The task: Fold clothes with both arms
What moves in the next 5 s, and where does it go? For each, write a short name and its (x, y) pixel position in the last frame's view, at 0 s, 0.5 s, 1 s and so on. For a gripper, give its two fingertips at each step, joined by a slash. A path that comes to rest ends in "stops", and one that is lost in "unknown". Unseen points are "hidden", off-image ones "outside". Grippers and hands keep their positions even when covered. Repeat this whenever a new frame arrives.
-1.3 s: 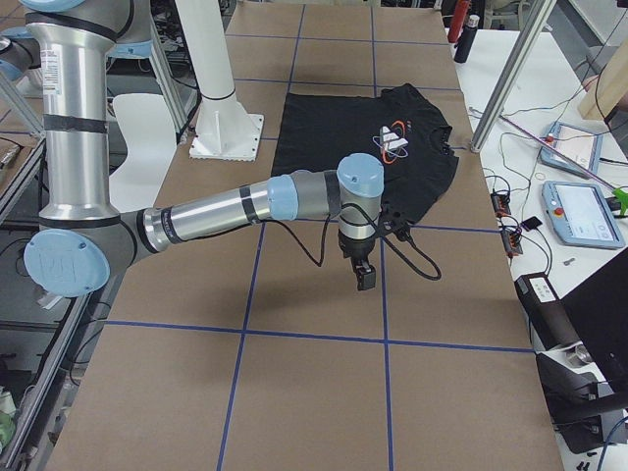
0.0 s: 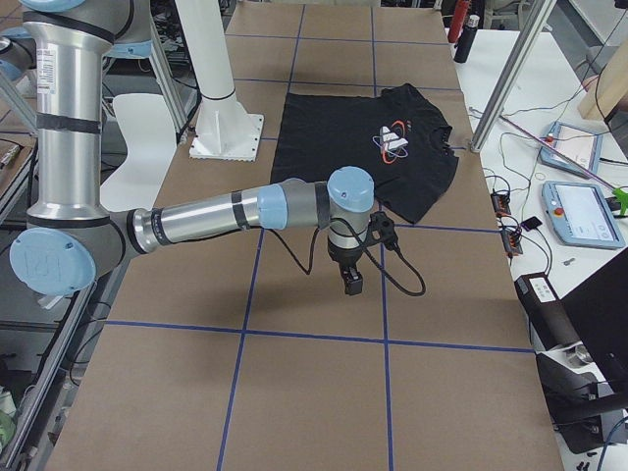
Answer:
robot's right gripper: (337, 261)/(349, 291) (326, 261)/(335, 293) (359, 237)/(368, 266) (404, 220)/(409, 244) (411, 209)/(411, 230) (414, 206)/(415, 224) (413, 209)/(414, 225) (413, 214)/(414, 225) (414, 215)/(414, 215) (417, 180)/(417, 180) (415, 159)/(415, 159)

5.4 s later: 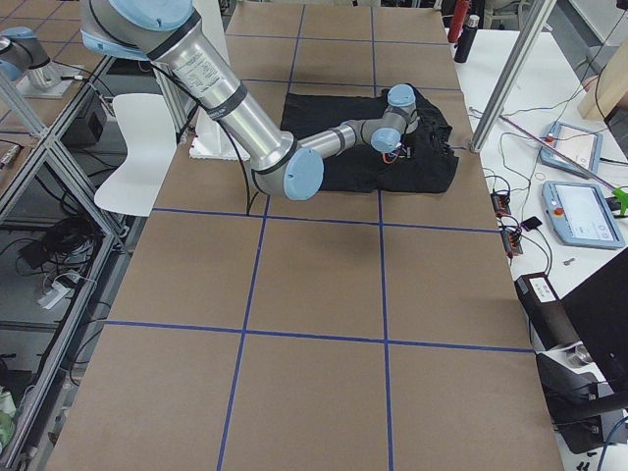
robot's left gripper: outside/(355, 7) (378, 14)/(370, 20) (392, 45)/(386, 50) (408, 62)/(403, 68) (408, 72)/(404, 76) (406, 78)/(403, 82) (409, 83)/(407, 86) (409, 83)/(407, 86) (408, 84)/(406, 86) (406, 85)/(406, 85) (410, 82)/(410, 82)
robot's right gripper: (412, 158)/(412, 158) (409, 152)/(409, 158) (401, 137)/(398, 156) (385, 138)/(382, 160) (380, 142)/(377, 164) stops

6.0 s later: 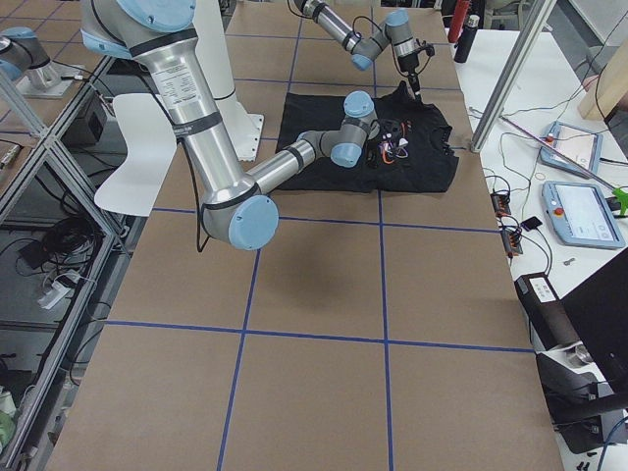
robot's left gripper: (418, 101)/(418, 101) (416, 107)/(416, 107) (422, 97)/(422, 97) (429, 78)/(429, 78) (432, 67)/(432, 67) (433, 64)/(433, 64) (416, 79)/(416, 79) (411, 99)/(411, 99) (415, 102)/(416, 103) (413, 99)/(415, 102) (390, 84)/(390, 86)
robot's right gripper: (379, 144)/(375, 166) (378, 144)/(375, 166) (378, 145)/(375, 167) (378, 144)/(375, 166) (378, 144)/(375, 166) (378, 144)/(375, 167) (379, 147)/(376, 170) (379, 150)/(376, 172) (379, 152)/(376, 174) (380, 151)/(374, 172) (353, 148)/(340, 166)

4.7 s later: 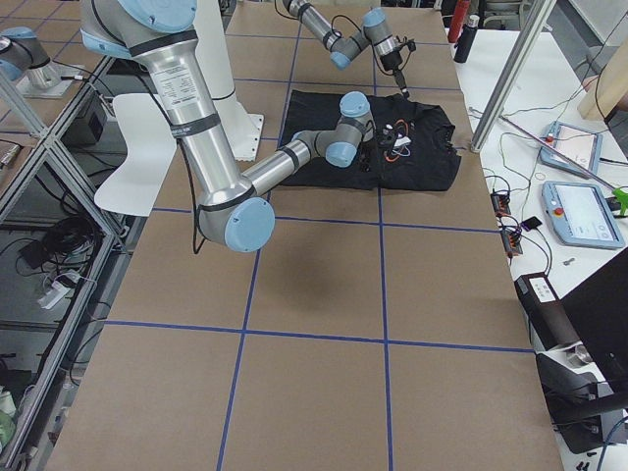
robot's left gripper: (404, 94)/(405, 97) (383, 78)/(383, 79) (380, 76)/(380, 77) (380, 75)/(379, 77) (377, 72)/(377, 73) (377, 71)/(376, 72) (377, 71)/(376, 72) (377, 70)/(376, 71) (377, 70)/(376, 71) (356, 68)/(357, 69) (325, 73)/(328, 75)
robot's right gripper: (376, 148)/(366, 169) (332, 150)/(317, 165) (299, 163)/(283, 176) (285, 168)/(269, 181) (284, 160)/(268, 174) (283, 169)/(267, 183) (280, 173)/(265, 185) (277, 177)/(266, 186) (272, 181)/(272, 181) (271, 176)/(271, 176) (266, 177)/(266, 177)

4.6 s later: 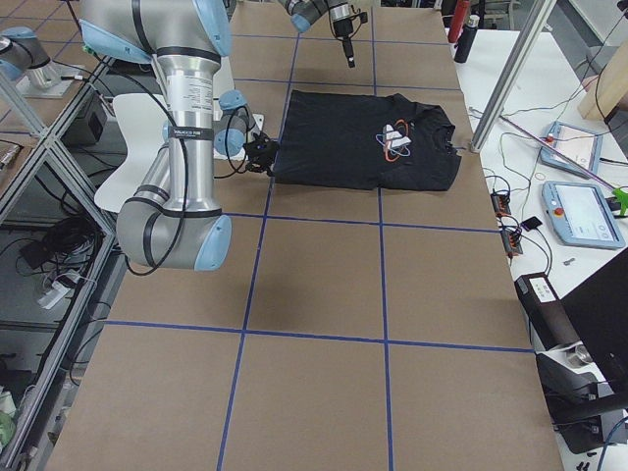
black printed T-shirt: (367, 141) (365, 142) (364, 144) (363, 144) (363, 144) (363, 144) (363, 144) (362, 144) (362, 143) (356, 141) (344, 139)
robot's left gripper: (350, 67)/(351, 69) (322, 74)/(325, 76) (303, 81)/(308, 84) (294, 85)/(298, 88) (289, 89)/(293, 92) (288, 91)/(291, 93) (287, 91)/(290, 94) (288, 93)/(289, 94) (290, 90)/(290, 90) (282, 80)/(282, 80) (272, 76)/(272, 76)
robot's right gripper: (270, 175)/(270, 175) (266, 177)/(266, 177) (266, 177)/(266, 177) (267, 176)/(266, 177) (267, 176)/(267, 177) (267, 177)/(267, 177) (267, 176)/(267, 176) (267, 176)/(267, 176) (267, 175)/(267, 175) (261, 169)/(260, 169) (249, 160)/(249, 161)

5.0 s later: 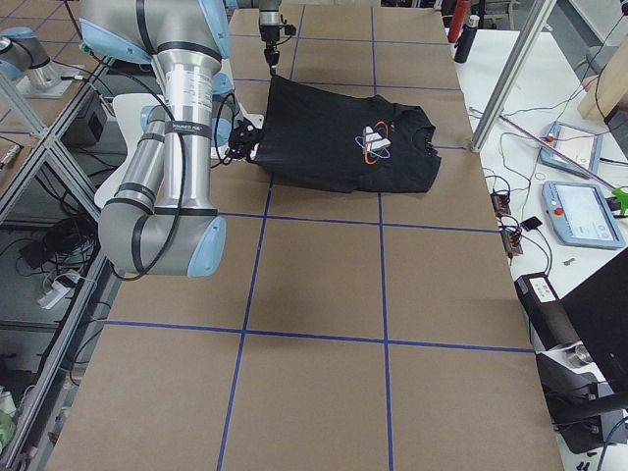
black printed T-shirt: (343, 139) (352, 140) (360, 140) (368, 141) (376, 141) (381, 142) (383, 143) stops
robot's left gripper: (272, 76)/(272, 76) (279, 66)/(279, 66) (308, 57)/(308, 57) (345, 57)/(345, 57) (369, 59)/(369, 59) (389, 63)/(389, 63) (403, 68)/(403, 68) (408, 75)/(408, 75) (411, 78)/(411, 78) stops
robot's right gripper: (249, 160)/(249, 160) (262, 149)/(261, 150) (295, 144)/(295, 144) (326, 143)/(326, 143) (354, 155)/(353, 155) (377, 159)/(377, 159) (391, 169)/(391, 169) (399, 173)/(399, 173) (408, 180)/(408, 180) (416, 174)/(412, 178) (399, 161)/(386, 174)

